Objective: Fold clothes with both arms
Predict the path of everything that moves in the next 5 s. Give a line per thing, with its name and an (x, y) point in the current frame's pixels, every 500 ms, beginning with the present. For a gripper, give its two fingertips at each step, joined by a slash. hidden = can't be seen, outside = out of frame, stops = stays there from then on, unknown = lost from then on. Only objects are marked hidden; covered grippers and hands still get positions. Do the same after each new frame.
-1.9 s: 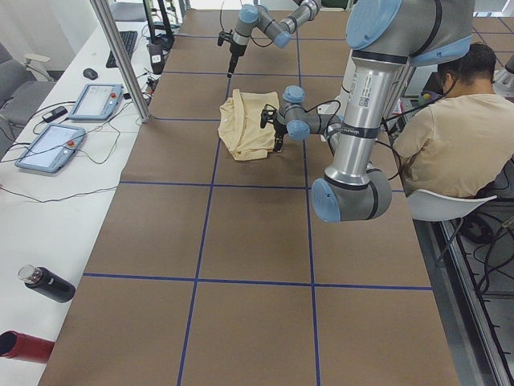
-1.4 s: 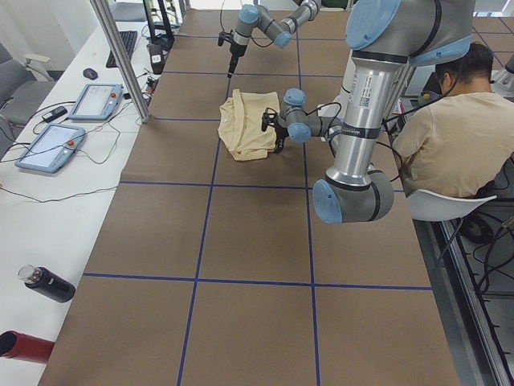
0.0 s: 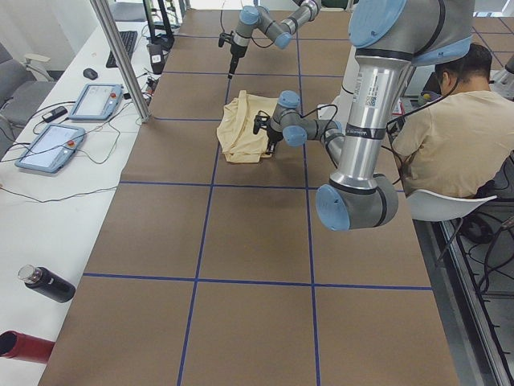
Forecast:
pale yellow shirt: (247, 128) (237, 134) (227, 140) (224, 142) (224, 142) (223, 142) (223, 142) (223, 142) (224, 142) (229, 137) (234, 132)
robot's left gripper: (267, 154)/(267, 154) (227, 158)/(227, 158) (189, 149)/(189, 149) (169, 146)/(174, 142) (174, 143)/(186, 132) (178, 143)/(189, 131) (179, 144)/(190, 133) stops
robot's right gripper: (230, 79)/(232, 69) (230, 80)/(233, 71) (231, 80)/(233, 71) (232, 81)/(234, 72) (235, 97)/(240, 89) (238, 114)/(242, 106) (243, 116)/(245, 110) (244, 115)/(244, 113) (244, 113)/(244, 113) (253, 102)/(253, 102) (265, 100)/(265, 100)

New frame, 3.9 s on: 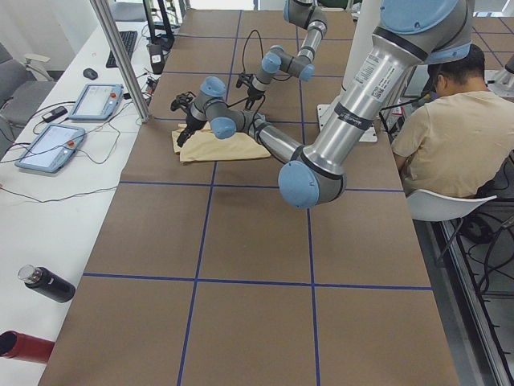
pale yellow shirt: (223, 142) (228, 138) (233, 133) (239, 128) stops
robot's right gripper: (244, 113)/(244, 113) (251, 103)/(251, 103) (264, 100)/(264, 100) (260, 101)/(261, 95) (246, 105)/(249, 93) (234, 118)/(238, 104) stops

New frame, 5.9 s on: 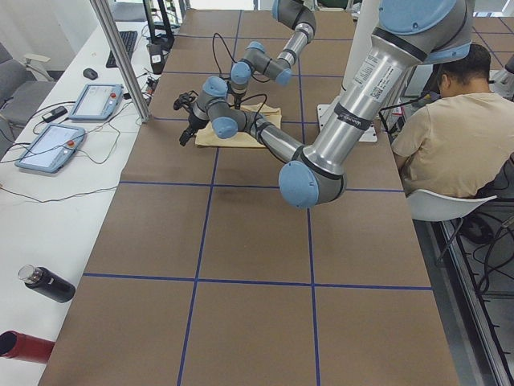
robot's left gripper: (183, 144)/(194, 133) (183, 145)/(194, 133) (183, 145)/(195, 133) (183, 145)/(195, 133) (183, 146)/(195, 134) (184, 146)/(195, 134) (184, 146)/(196, 134) (198, 144)/(207, 131) (242, 144)/(246, 129) (266, 148)/(269, 133) (274, 148)/(275, 138)
robot's right gripper: (237, 109)/(238, 93) (239, 102)/(239, 86) (236, 100)/(236, 86) (223, 111)/(225, 97) (220, 114)/(222, 100) (216, 110)/(218, 96) (210, 96)/(212, 81) (223, 89)/(224, 76) (248, 89)/(249, 78) (258, 92)/(259, 82) (260, 93)/(261, 82)

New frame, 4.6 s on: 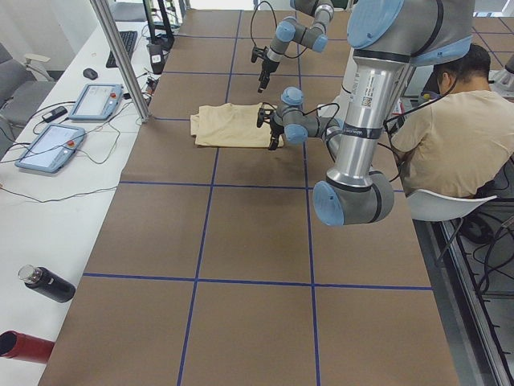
robot's left gripper: (269, 149)/(271, 134) (275, 147)/(276, 137) (277, 147)/(278, 138) (280, 147)/(281, 138) (280, 147)/(282, 138) (281, 147)/(282, 139) (281, 148)/(282, 140) (281, 145)/(281, 143) stops
robot's right gripper: (259, 92)/(260, 82) (260, 93)/(261, 82) (260, 93)/(261, 82) (260, 93)/(261, 82) (261, 93)/(261, 82) (261, 93)/(261, 83) (261, 93)/(261, 83) (261, 94)/(262, 83) (264, 99)/(265, 89) (265, 108)/(266, 99) (265, 110)/(267, 103)

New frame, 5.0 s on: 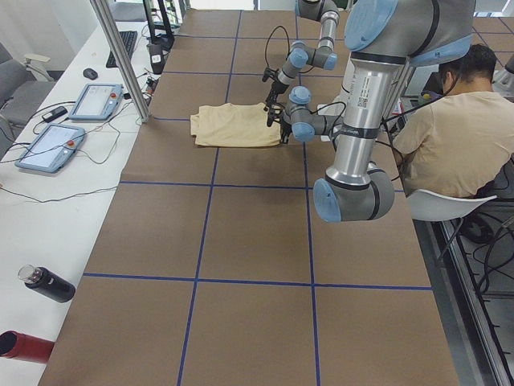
pale yellow shirt: (236, 125) (236, 125) (236, 125) (236, 125) (240, 124) (249, 120) (258, 116) (253, 118) (249, 119) (245, 121) (245, 121)
robot's left gripper: (282, 142)/(282, 142) (282, 142)/(282, 142) (282, 142)/(282, 142) (282, 142)/(282, 141) (282, 139)/(282, 139) (284, 127)/(284, 126) (298, 111)/(298, 110) (289, 115)/(289, 115) (265, 111)/(265, 111) (244, 113)/(244, 112) (233, 123)/(233, 123)
robot's right gripper: (265, 110)/(266, 103) (264, 110)/(265, 106) (263, 109)/(264, 106) (263, 108)/(264, 106) (263, 107)/(263, 107) (269, 98)/(269, 98) (287, 87)/(287, 87) (275, 90)/(275, 90) (260, 91)/(260, 90) (251, 89)/(251, 88) (242, 92)/(242, 92)

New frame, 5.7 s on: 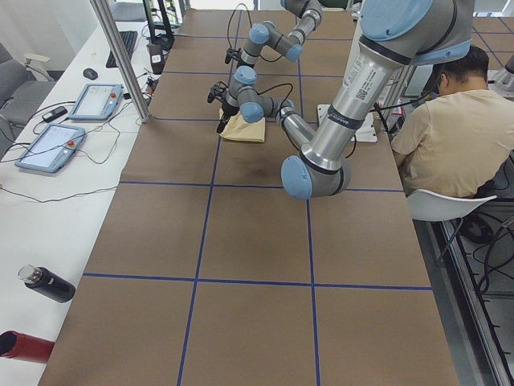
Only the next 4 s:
robot's left gripper: (219, 132)/(225, 120) (218, 135)/(225, 122) (218, 136)/(226, 123) (218, 136)/(226, 123) (218, 135)/(226, 122) (221, 132)/(229, 118) (229, 127)/(238, 114) (216, 149)/(230, 136) (201, 204)/(219, 188)
robot's right gripper: (234, 95)/(236, 86) (242, 104)/(244, 93) (245, 105)/(244, 99) (239, 104)/(239, 102) (224, 96)/(224, 96) (215, 88)/(215, 86) (223, 59)/(223, 50) (241, 20)/(238, 11) (263, 4)/outside

